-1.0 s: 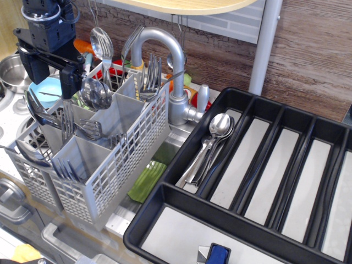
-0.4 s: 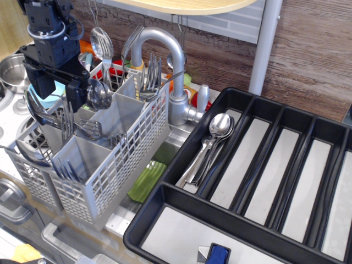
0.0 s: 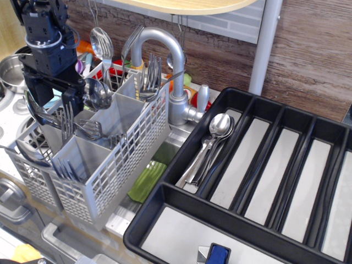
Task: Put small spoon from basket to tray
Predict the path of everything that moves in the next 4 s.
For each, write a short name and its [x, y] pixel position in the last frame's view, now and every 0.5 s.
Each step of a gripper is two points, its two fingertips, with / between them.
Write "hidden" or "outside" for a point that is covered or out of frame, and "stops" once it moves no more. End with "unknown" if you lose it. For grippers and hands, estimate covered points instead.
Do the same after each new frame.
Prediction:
small metal spoon: [59, 128] [60, 129] [61, 130] [63, 132] [67, 131] [64, 102] [90, 62] [129, 81] [169, 101]
black robot gripper: [40, 106]/[71, 120] [38, 113]/[69, 124] [40, 119]/[59, 123] [47, 113]/[54, 117] [48, 102]/[56, 105] [43, 69]/[51, 72] [70, 23]/[79, 24] [110, 47]/[119, 48] [150, 71]/[158, 73]

